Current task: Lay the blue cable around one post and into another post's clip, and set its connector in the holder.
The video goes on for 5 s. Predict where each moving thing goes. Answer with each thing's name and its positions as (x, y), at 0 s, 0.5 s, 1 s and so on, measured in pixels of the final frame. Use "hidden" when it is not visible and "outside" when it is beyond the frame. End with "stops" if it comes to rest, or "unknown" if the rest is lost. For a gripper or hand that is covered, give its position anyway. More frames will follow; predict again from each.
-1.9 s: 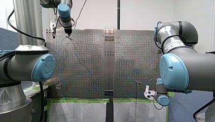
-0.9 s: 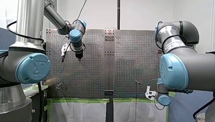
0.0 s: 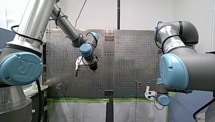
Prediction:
robot's left gripper: (95, 69) (108, 71) (116, 72) (112, 78) (111, 84) (113, 87) (110, 97) (109, 104) (110, 96) (109, 99) (110, 98)

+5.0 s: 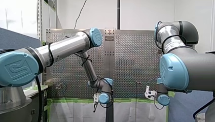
blue cable with connector: (91, 75) (91, 75) (91, 75) (92, 75) (92, 74) (93, 74) (94, 73) (94, 73) (95, 73) (96, 72) (96, 72)
robot's left gripper: (110, 98) (110, 96) (110, 95) (110, 95) (113, 96) (119, 94) (125, 90) (125, 90) (124, 89) (124, 87) (125, 87)
robot's right gripper: (155, 94) (155, 94) (155, 94) (155, 94) (158, 93) (163, 89) (167, 87) (165, 86) (163, 87) (165, 86) (166, 85)

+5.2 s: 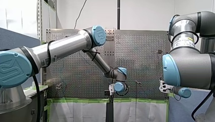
robot's left gripper: (125, 87) (127, 83) (128, 82) (129, 78) (129, 78) (125, 77) (123, 80) (123, 82) (121, 81) (122, 85) (122, 84)
robot's right gripper: (164, 85) (164, 84) (165, 84) (166, 85) (167, 81) (167, 80) (166, 80) (165, 79) stops

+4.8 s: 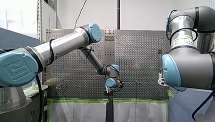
robot's left gripper: (122, 85) (121, 83) (121, 86) (121, 85) (120, 85) (120, 85) (122, 85) (123, 87) (125, 85) (129, 84) (131, 84)
robot's right gripper: (165, 79) (165, 78) (165, 81) (165, 81) (165, 83) (165, 82) (163, 82) (162, 82) (161, 83) (161, 83) (160, 83)

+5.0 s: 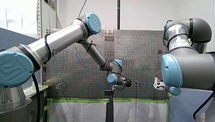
robot's left gripper: (131, 84) (132, 83) (132, 83) (132, 83) (128, 83) (122, 76) (117, 68) (112, 64) (107, 61) (101, 65) (97, 77)

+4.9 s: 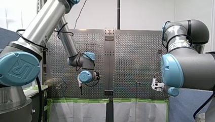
blue cable with connector: (96, 72) (96, 72) (96, 72) (96, 71) (96, 70) (97, 68) (98, 65) (99, 63) stops
robot's left gripper: (98, 76) (92, 81) (89, 83) stops
robot's right gripper: (157, 84) (156, 84) (158, 83) (156, 75) (151, 68) (148, 59) (152, 52) (156, 51) (160, 51) (164, 50) (163, 52)

